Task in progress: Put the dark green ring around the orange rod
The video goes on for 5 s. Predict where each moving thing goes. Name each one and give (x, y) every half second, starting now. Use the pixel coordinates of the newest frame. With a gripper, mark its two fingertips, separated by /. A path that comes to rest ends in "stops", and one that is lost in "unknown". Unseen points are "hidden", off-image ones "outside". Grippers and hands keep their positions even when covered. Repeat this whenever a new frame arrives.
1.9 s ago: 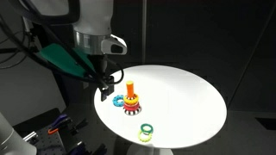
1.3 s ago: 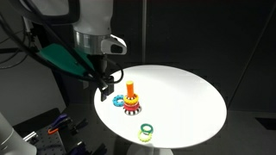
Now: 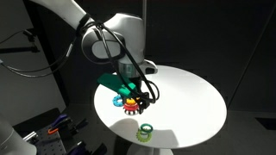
dark green ring: (147, 128) (147, 128) (147, 128) (147, 128) (147, 128) (147, 128) (148, 129) (150, 126) (151, 115) (151, 101) (151, 86)
gripper: (140, 114)/(125, 104) (148, 119)/(133, 110) (152, 125)/(137, 116) (154, 128)/(139, 119) (155, 128)/(141, 120) (154, 130)/(140, 122) (154, 132)/(143, 125) (155, 131)/(145, 125) (159, 119)/(149, 114) (160, 103)/(149, 99) (158, 88)/(148, 85)

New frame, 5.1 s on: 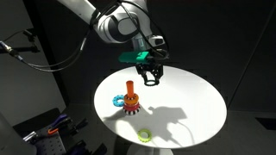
dark green ring: (151, 83) (144, 76) (139, 77) (134, 79) (131, 80) (130, 82) (130, 82) stops
gripper: (157, 85)/(147, 82) (150, 77)/(140, 75) (143, 78)/(134, 76) (139, 81)/(130, 78) (137, 82)/(128, 79) (135, 84)/(126, 81) (135, 84)/(126, 81) (137, 84)/(128, 82) stops

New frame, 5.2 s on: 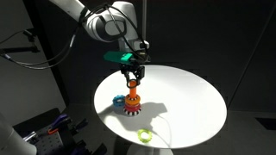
dark green ring: (132, 84) (132, 84) (132, 82) (132, 83) (132, 84) (132, 83) (132, 82) (132, 83) (132, 84) (132, 92) (131, 97)
gripper: (138, 85)/(129, 82) (138, 85)/(128, 82) (138, 84)/(129, 81) (137, 85)/(127, 82) (137, 86)/(128, 82) (136, 86)/(127, 82) (137, 85)/(128, 81) (138, 85)/(129, 81) (137, 86)/(128, 82) (139, 86)/(127, 80) (144, 84)/(132, 79)

